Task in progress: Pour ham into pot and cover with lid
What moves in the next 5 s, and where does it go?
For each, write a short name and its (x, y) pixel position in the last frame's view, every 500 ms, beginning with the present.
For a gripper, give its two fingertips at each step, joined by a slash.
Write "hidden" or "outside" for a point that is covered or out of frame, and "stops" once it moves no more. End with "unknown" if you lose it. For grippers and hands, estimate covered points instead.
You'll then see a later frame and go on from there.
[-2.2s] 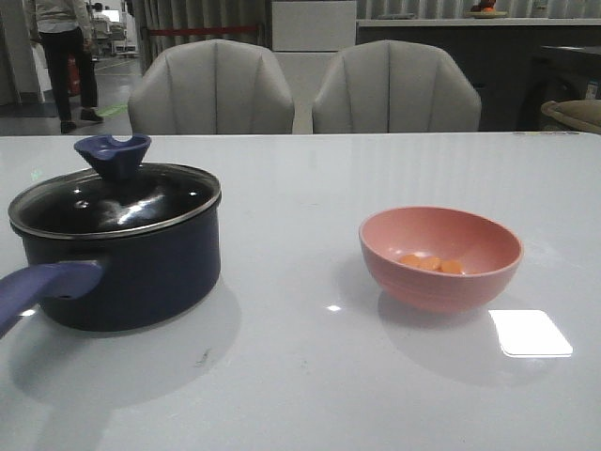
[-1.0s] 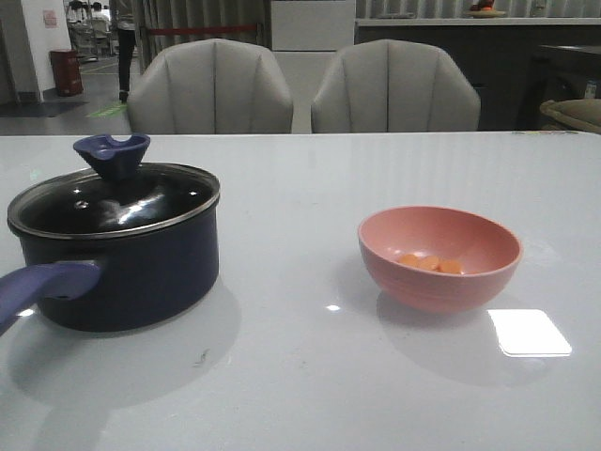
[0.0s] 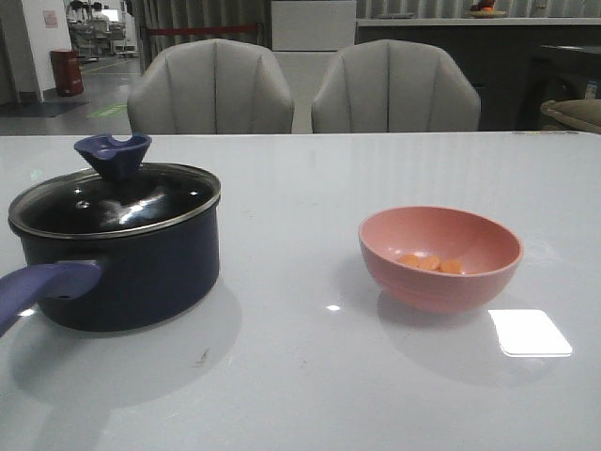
glass lid with blue knob: (116, 193) (116, 193) (116, 193) (116, 193) (116, 193) (116, 193) (110, 190) (46, 148) hidden hidden hidden
robot's left gripper: outside outside (35, 44)/(111, 33) (124, 109)/(188, 102) (143, 145)/(204, 138) (157, 157)/(203, 152) (156, 152)/(201, 147) (89, 106)/(137, 103) outside outside outside

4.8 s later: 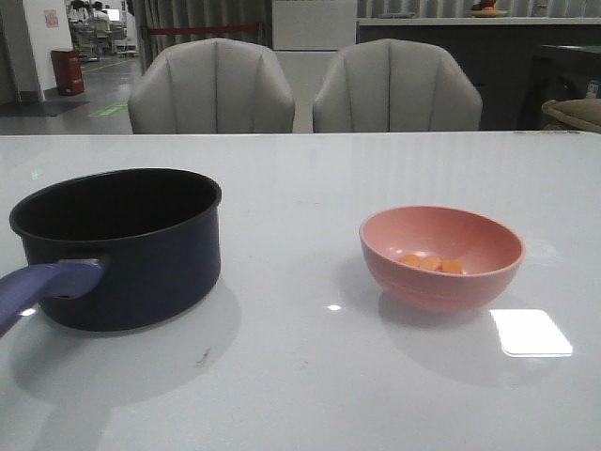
pink bowl: (441, 257) (441, 257) (441, 257) (441, 257) (441, 257) (441, 257) (441, 257) (441, 257) (441, 257) (433, 230) (348, 135)
orange ham slices: (431, 265) (431, 265) (431, 265) (431, 265) (431, 265) (431, 265) (431, 265) (431, 265) (431, 265) (424, 235) (336, 143)
robot's right gripper: outside outside outside outside outside outside outside outside (505, 201)/(559, 206) (478, 236)/(498, 238) (391, 123)/(408, 126)

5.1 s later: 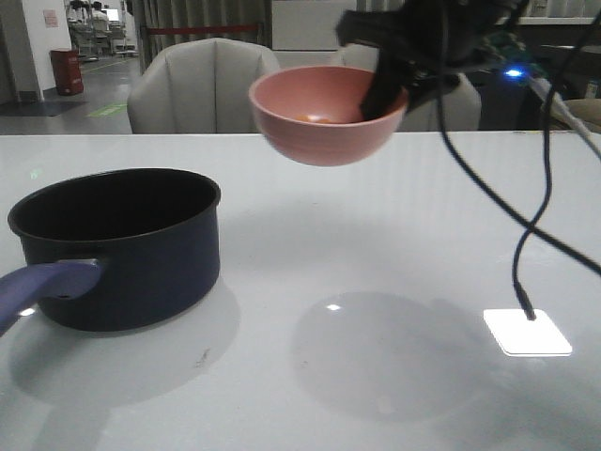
pink bowl: (329, 115) (146, 47) (121, 68) (121, 63) (120, 75) (128, 36) (248, 117) (369, 198) (434, 250) stops
orange ham slices: (316, 123) (142, 77) (133, 131) (137, 174) hidden hidden hidden hidden hidden hidden hidden
robot's right gripper: (354, 109)/(370, 112) (200, 36)/(219, 37) (154, 34)/(170, 24) (138, 16)/outside (163, 22)/(182, 14) (187, 13)/(207, 11) (389, 80)/(404, 80) (453, 192)/(469, 193) (443, 220)/(482, 220) (479, 67)/(529, 67) outside

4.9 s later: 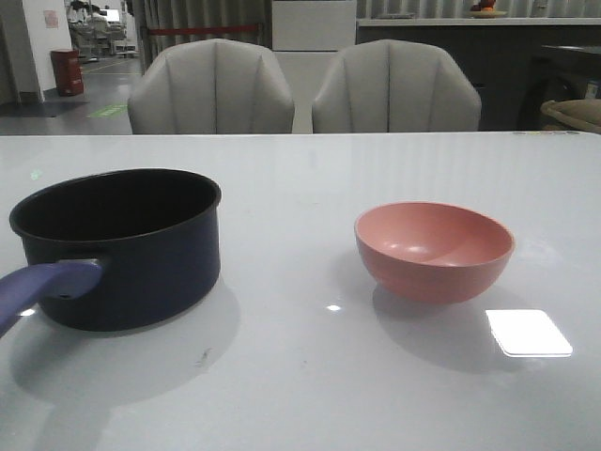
glass lid with blue knob: hidden hidden hidden hidden hidden hidden hidden hidden (2, 152) (32, 161) (81, 175)
robot's left gripper: outside outside outside outside outside outside outside outside outside (58, 89)/(104, 83) (154, 141)/(195, 136)

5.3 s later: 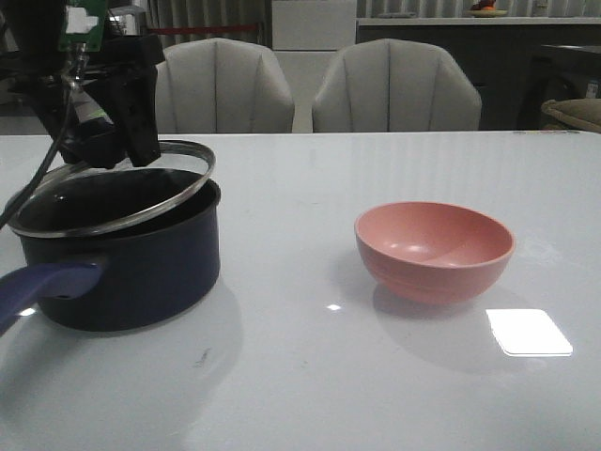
robot's left gripper: (151, 156)/(192, 153) (159, 164)/(199, 162) (146, 155)/(187, 155) (147, 161)/(191, 162) (162, 168)/(209, 170) (170, 127)/(218, 128) outside outside outside outside outside

